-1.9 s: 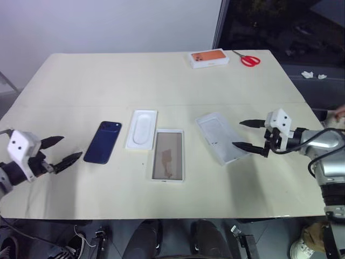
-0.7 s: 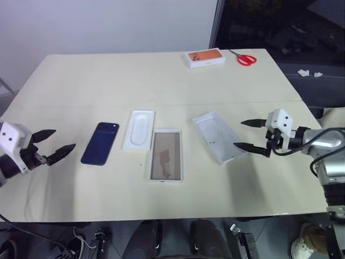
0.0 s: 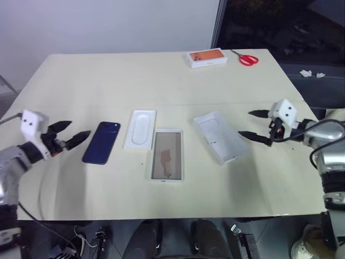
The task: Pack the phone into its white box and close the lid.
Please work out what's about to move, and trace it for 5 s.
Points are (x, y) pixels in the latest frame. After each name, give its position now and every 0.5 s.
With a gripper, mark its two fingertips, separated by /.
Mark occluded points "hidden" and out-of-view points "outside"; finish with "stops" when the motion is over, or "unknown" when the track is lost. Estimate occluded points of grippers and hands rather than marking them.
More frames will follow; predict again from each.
white insert tray: (140, 129) (140, 129) (140, 129) (140, 129) (141, 130) (143, 131) (142, 131) (137, 127) (131, 123) (133, 123) (135, 125)
left gripper: (72, 121)/(91, 131) (127, 124)/(132, 126) (136, 125)/(138, 126) (142, 122)/(143, 122) (141, 123)/(143, 122) (137, 127)/(140, 126) (131, 128)/(135, 127) (126, 125)/(129, 123) (120, 121)/(123, 120) (121, 121)/(124, 119) (124, 123)/(127, 121)
right gripper: (248, 113)/(238, 132) (206, 108)/(200, 132) (198, 111)/(194, 135) (199, 111)/(194, 135) (199, 110)/(194, 134) (199, 109)/(194, 134) (198, 110)/(192, 135) (192, 115)/(186, 138) (187, 120)/(180, 142) (178, 119)/(171, 137) (171, 121)/(166, 131)

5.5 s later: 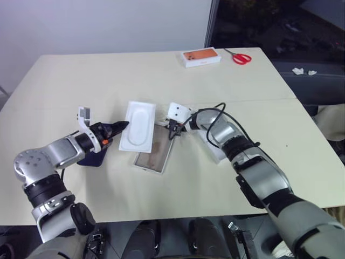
white insert tray: (138, 127) (148, 140) (153, 143) (156, 143) (158, 142) (158, 142) (158, 142) stops
left gripper: (127, 124)/(129, 122) (137, 137)/(140, 135) (143, 137)/(146, 136) (146, 133)/(149, 130) (149, 128)/(153, 125) (134, 123)/(139, 121) (109, 120)/(123, 126) (108, 122)/(126, 131) (113, 119)/(127, 128) (114, 119)/(128, 128) (115, 120)/(130, 129)
right gripper: (163, 124)/(161, 126) (184, 115)/(179, 124) (194, 112)/(190, 123) (196, 116)/(191, 126) (197, 119)/(192, 128) (184, 119)/(179, 128) (158, 134)/(156, 137) (163, 139)/(161, 142) (165, 139)/(163, 142) (164, 134)/(162, 136) (162, 137)/(160, 140)

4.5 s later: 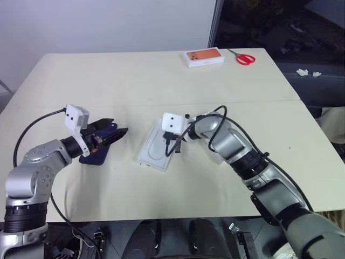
dark blue phone: (101, 143) (101, 143) (101, 143) (101, 143) (101, 143) (101, 143) (101, 143) (97, 144) (94, 145) (108, 146) (115, 146)
white insert tray: (159, 144) (160, 144) (161, 144) (161, 144) (165, 144) stops
left gripper: (114, 119)/(128, 128) (115, 120)/(130, 129) (122, 133)/(133, 139) (137, 138)/(141, 140) (149, 140)/(151, 141) (150, 141)/(152, 142) (121, 133)/(126, 134) (92, 141)/(98, 141) (84, 145)/(89, 142) (99, 148)/(105, 144) (106, 150)/(114, 146)
right gripper: (164, 134)/(162, 136) (162, 137)/(160, 140) (185, 126)/(182, 128) (190, 137)/(188, 140) (184, 133)/(182, 135) (185, 131)/(183, 134) (172, 121)/(170, 124) (130, 127)/(128, 129) (118, 143)/(115, 147) (119, 148)/(117, 152) (122, 151)/(120, 154)

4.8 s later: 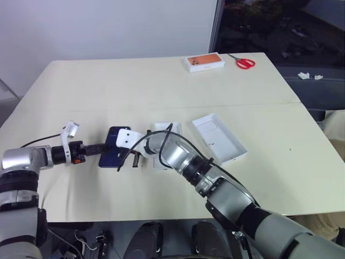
dark blue phone: (115, 147) (116, 146) (116, 146) (115, 145) (116, 144) (113, 142) (112, 137) stops
white insert tray: (167, 144) (167, 144) (167, 144) (167, 144) (167, 144) (167, 144) (167, 144) (167, 144) (166, 143) (157, 141) (149, 140)
white box base: (167, 145) (167, 145) (167, 145) (167, 145) (167, 145) (167, 145) (167, 145) (167, 145) (166, 144) (157, 142) (149, 141)
left gripper: (105, 149)/(112, 146) (108, 151)/(116, 146) (111, 153)/(118, 148) (113, 156)/(118, 152) (114, 156)/(119, 152) (114, 153)/(118, 150) (114, 147)/(118, 144) stops
right gripper: (121, 151)/(119, 154) (122, 151)/(120, 154) (123, 152)/(121, 155) (123, 151)/(121, 155) (127, 149)/(125, 152) (137, 143)/(134, 148) (153, 148)/(151, 158) (164, 160)/(164, 171) (164, 159)/(164, 168) (156, 158)/(155, 165) (147, 158)/(144, 169)

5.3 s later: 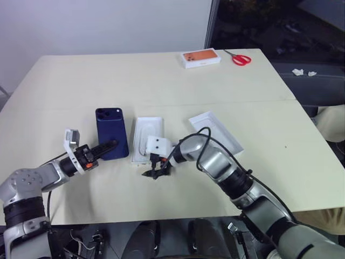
dark blue phone: (112, 134) (121, 129) (140, 133) (148, 139) (148, 138) (152, 139) (150, 141) (152, 141) (171, 139) (196, 137) (201, 137)
white insert tray: (148, 140) (149, 140) (149, 140) (149, 140) (149, 140) (151, 141) (150, 141) (152, 141) (171, 140) (197, 137) (201, 137)
white box base: (148, 141) (149, 141) (149, 141) (149, 141) (149, 141) (151, 142) (150, 142) (152, 142) (171, 141) (197, 138) (201, 138)
white box lid: (219, 138) (219, 138) (219, 138) (219, 138) (219, 138) (219, 138) (219, 138) (219, 138) (227, 139) (241, 143) (244, 142)
left gripper: (115, 145)/(119, 142) (125, 141)/(128, 138) (141, 145)/(145, 142) (148, 149)/(152, 147) (144, 148)/(151, 142) (139, 151)/(144, 148) (129, 139)/(133, 137) (136, 140)/(138, 140) (155, 139)/(157, 140) (180, 137)/(182, 137) (183, 136)/(185, 137)
right gripper: (146, 161)/(141, 174) (148, 135)/(144, 149) (172, 133)/(170, 138) (172, 131)/(171, 137) (172, 132)/(170, 138) (171, 132)/(169, 138) (171, 132)/(169, 138) (170, 136)/(168, 139) (186, 136)/(184, 138) (210, 134)/(209, 136) (216, 137)/(214, 140)

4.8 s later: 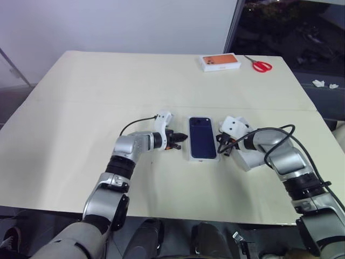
dark blue phone: (203, 138) (197, 137) (198, 137) (198, 137) (198, 137) (196, 136) stops
white insert tray: (203, 138) (197, 137) (198, 137) (198, 137) (198, 137) (196, 136) stops
white box base: (203, 139) (198, 138) (198, 138) (198, 138) (198, 138) (196, 137) stops
white box lid: (246, 144) (241, 141) (243, 140) (244, 140) (243, 140) (239, 123) (199, 107) (163, 115) (166, 128) (172, 127) (177, 127)
left gripper: (187, 136)/(189, 137) (178, 136)/(180, 137) (154, 128)/(163, 136) (141, 130)/(152, 144) (139, 131)/(150, 147) (138, 127)/(150, 142) (133, 118)/(146, 132) (129, 114)/(143, 126) (145, 125)/(157, 134) (163, 129)/(169, 133) (171, 128)/(174, 130)
right gripper: (217, 136)/(216, 139) (213, 139)/(212, 141) (228, 129)/(219, 143) (233, 132)/(221, 147) (233, 143)/(226, 150) (228, 131)/(225, 135) (190, 112)/(191, 116) (156, 109)/(161, 114) (161, 119)/(167, 123) (182, 120)/(180, 124) (202, 111)/(189, 121)

